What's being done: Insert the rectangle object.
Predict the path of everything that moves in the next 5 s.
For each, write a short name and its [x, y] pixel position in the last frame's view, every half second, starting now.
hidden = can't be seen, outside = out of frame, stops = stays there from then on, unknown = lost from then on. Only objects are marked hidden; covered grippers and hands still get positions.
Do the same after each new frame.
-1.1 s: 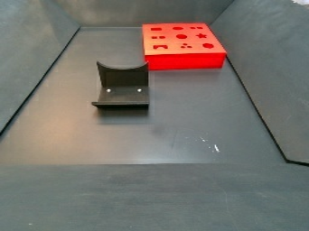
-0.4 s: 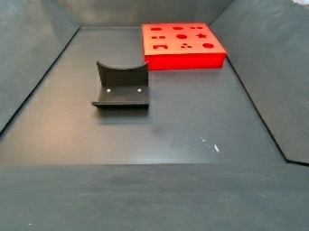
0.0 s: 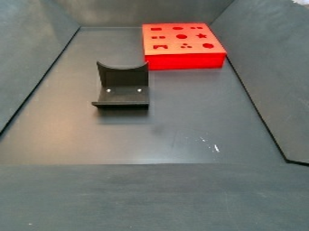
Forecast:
blue rectangular peg: hidden [149, 3] [150, 7] [152, 9] [153, 12] [153, 13] [154, 13] [155, 14] [155, 14] [154, 14] [157, 14]

